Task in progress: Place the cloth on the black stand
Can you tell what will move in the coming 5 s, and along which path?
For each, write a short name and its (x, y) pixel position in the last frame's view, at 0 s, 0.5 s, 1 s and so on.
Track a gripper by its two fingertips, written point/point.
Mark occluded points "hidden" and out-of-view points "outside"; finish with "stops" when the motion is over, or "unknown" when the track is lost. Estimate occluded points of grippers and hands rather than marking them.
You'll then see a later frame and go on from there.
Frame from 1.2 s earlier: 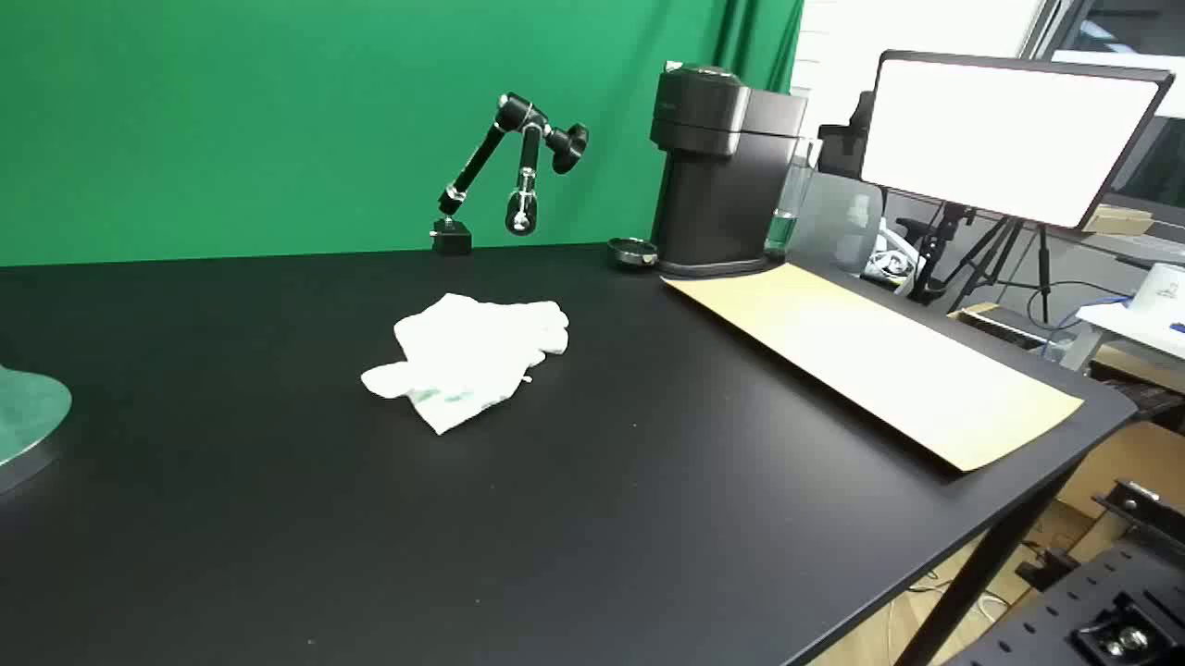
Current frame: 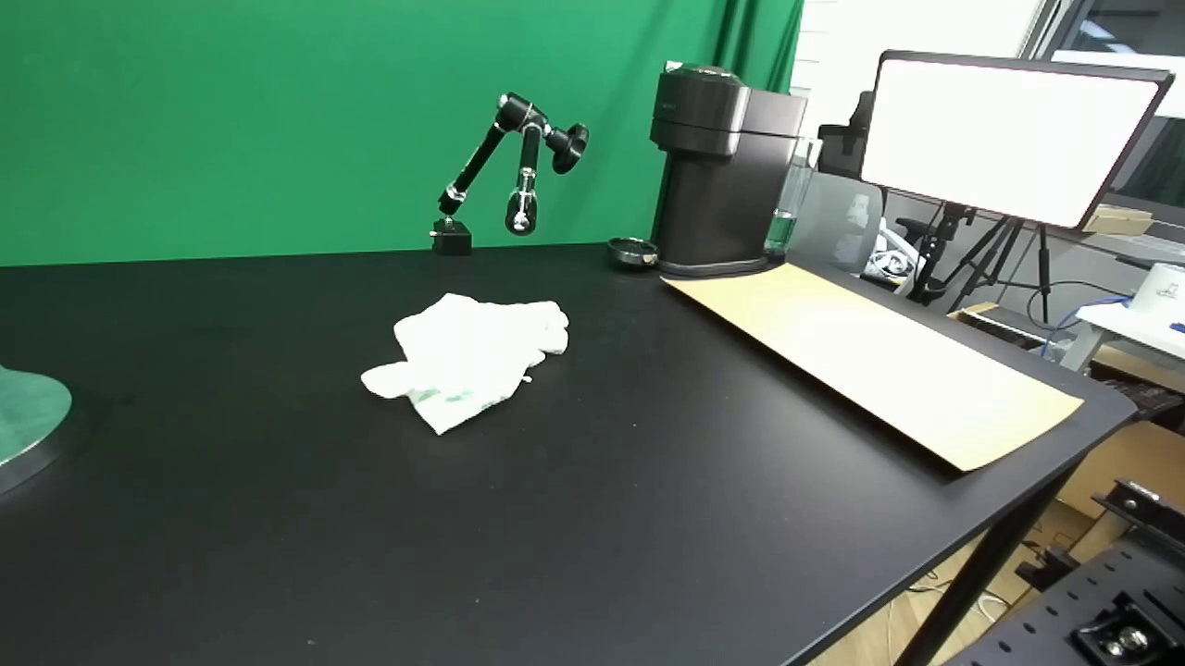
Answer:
white patterned cloth: (467, 355) (467, 355) (467, 355) (467, 355) (467, 355) (467, 355) (467, 356) (468, 355) (476, 325) (483, 294) (484, 247)
gripper: outside (794, 12)/(700, 12) (630, 174)/(535, 179) (605, 223)/(512, 234) (596, 280)/(512, 310) (544, 319)/(467, 361) (492, 354)/(430, 396) (460, 371)/(435, 387) (482, 312)/(481, 313) (474, 216)/(473, 216) (479, 121)/(478, 122)

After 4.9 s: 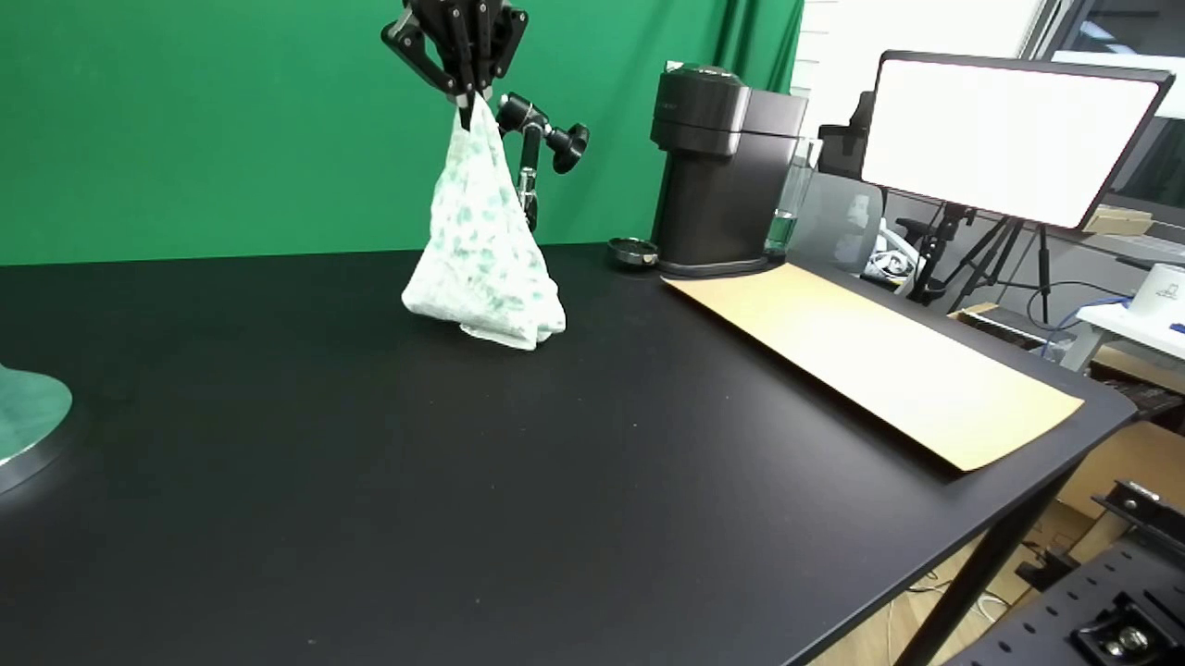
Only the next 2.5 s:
white patterned cloth: (481, 250) (500, 232) (516, 220) (529, 213) (520, 226) (517, 227)
gripper: (473, 129)/(471, 130) (533, 109)/(531, 109) (599, 116)/(598, 116) (669, 154)/(654, 158) (691, 166)/(633, 179) (697, 167)/(632, 186)

